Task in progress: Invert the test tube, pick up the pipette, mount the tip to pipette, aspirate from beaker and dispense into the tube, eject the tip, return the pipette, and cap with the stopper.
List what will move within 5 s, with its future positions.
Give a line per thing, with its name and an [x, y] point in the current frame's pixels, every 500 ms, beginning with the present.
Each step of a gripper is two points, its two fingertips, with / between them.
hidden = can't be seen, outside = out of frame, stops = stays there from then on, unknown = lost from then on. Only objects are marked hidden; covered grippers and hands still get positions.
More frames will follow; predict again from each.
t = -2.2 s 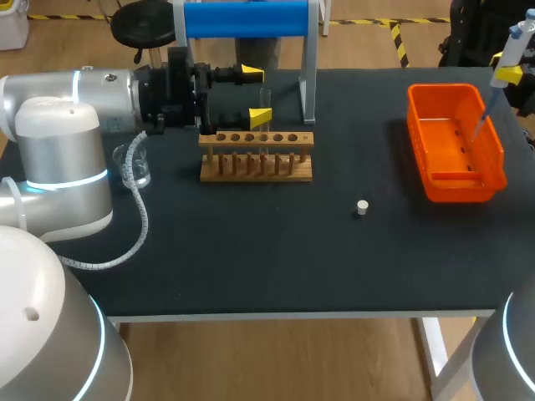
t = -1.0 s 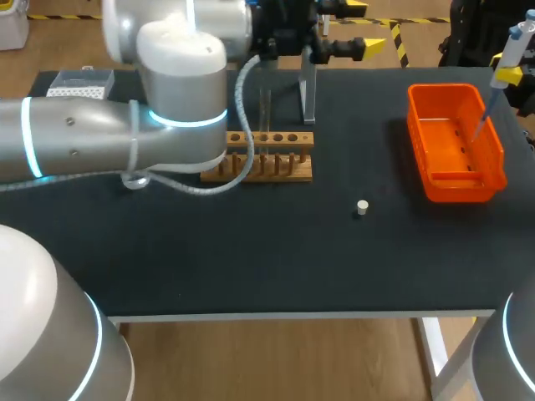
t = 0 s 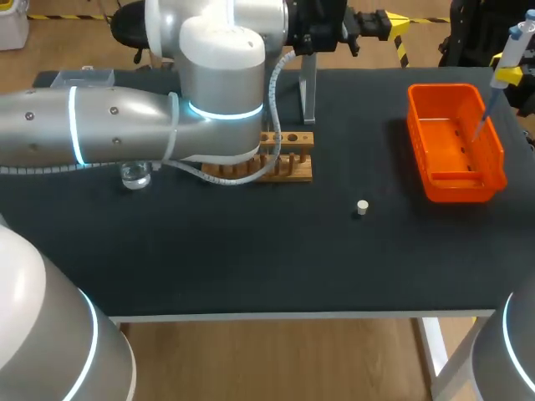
robot's left gripper: [409, 23]/[409, 23] [439, 14]/[439, 14] [481, 15]/[481, 15] [508, 12]/[508, 12] [522, 17]/[522, 17] [523, 19]/[523, 19] [525, 19]/[525, 19] [522, 20]/[522, 20] [522, 23]/[522, 23] [524, 27]/[524, 27] [522, 30]/[522, 30]

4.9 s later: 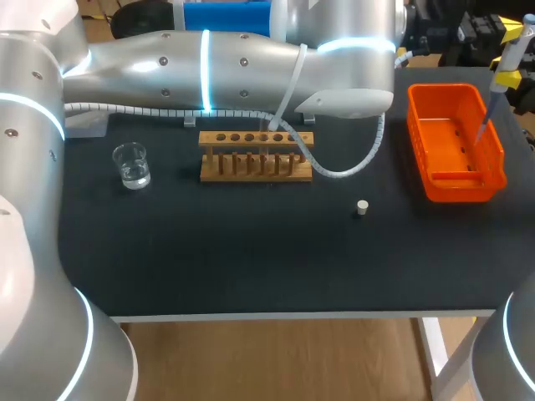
clear pipette tip: [480, 134] [463, 131] [454, 129] stops
robot's left gripper: [523, 29]/[523, 29] [520, 33]/[520, 33] [521, 17]/[521, 17] outside/[511, 7] outside/[468, 22] [406, 14]/[420, 45] [358, 35]/[367, 65] [310, 58]/[320, 88] [278, 74]/[290, 102] [271, 78]/[282, 107] [270, 78]/[282, 108]

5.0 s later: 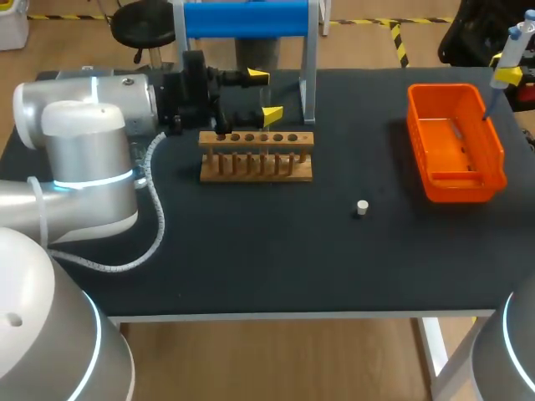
white and blue pipette: [509, 60] [509, 62] [493, 69] [453, 85] [417, 96] [390, 105] [362, 112] [335, 117] [313, 120] [298, 118] [285, 115]
robot's right gripper: [493, 72]/[489, 63] [493, 72]/[489, 63] [481, 81]/[477, 72] [439, 98]/[434, 89] [399, 110]/[395, 101] [373, 118]/[369, 109] [348, 127]/[344, 118] [318, 130]/[314, 122] [299, 135]/[296, 126] [281, 132]/[278, 123] [270, 129]/[267, 120]

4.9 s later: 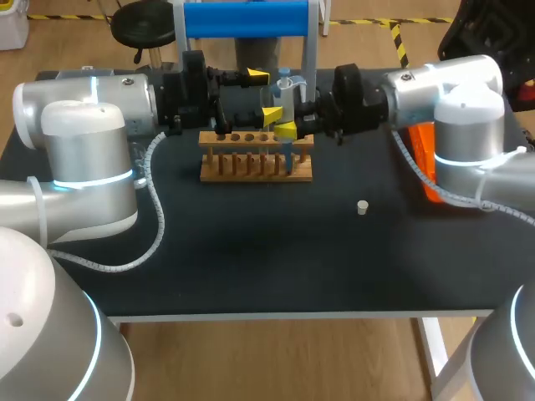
white and blue pipette: [286, 116] [279, 113] [273, 112] stops
robot's left gripper: [270, 78]/[282, 108] [270, 78]/[282, 108] [270, 78]/[282, 108] [271, 82]/[281, 104] [275, 89]/[278, 97] stops
robot's right gripper: [270, 130]/[268, 121] [263, 126]/[261, 117] [257, 124]/[256, 116] [256, 123]/[254, 114] [254, 122]/[252, 114] [258, 128]/[254, 105] [302, 119]/[298, 90] [318, 85]/[321, 59] [297, 55]/[305, 31] [286, 39]/[297, 16] [281, 37]/[292, 13]

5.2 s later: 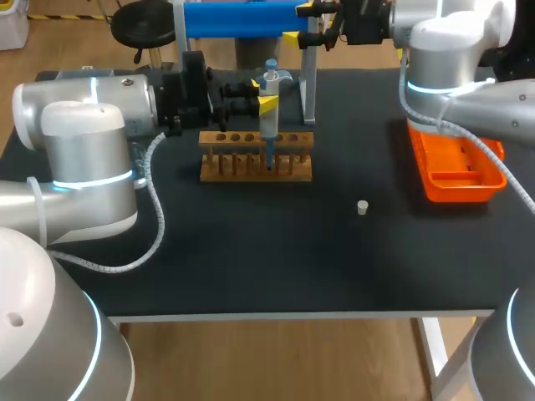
white and blue pipette: [270, 110] [270, 110] [269, 110] [232, 102] [197, 84] [181, 62] [178, 45] [188, 35] [196, 34] [202, 36] [206, 35]
robot's left gripper: [274, 89]/[277, 97] [274, 89]/[277, 97] [274, 89]/[277, 97] [233, 83]/[238, 91] [192, 62]/[198, 69] [172, 35]/[178, 41] [174, 19]/[182, 24] [182, 12]/[191, 15] [189, 10]/[198, 12] [195, 15]/[205, 16] [199, 11]/[209, 13]

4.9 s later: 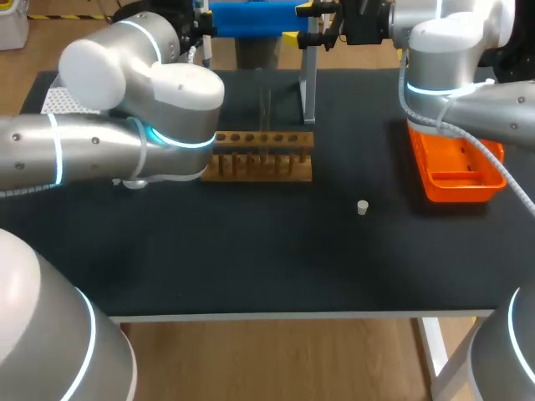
robot's left gripper: [198, 12]/[208, 14] [199, 9]/[209, 10] [199, 9]/[209, 10] [198, 12]/[208, 12] [197, 13]/[207, 14] [197, 16]/[207, 16] [194, 20]/[211, 20] [184, 5]/[222, 6] outside outside/[229, 14] [206, 24]/[227, 52]

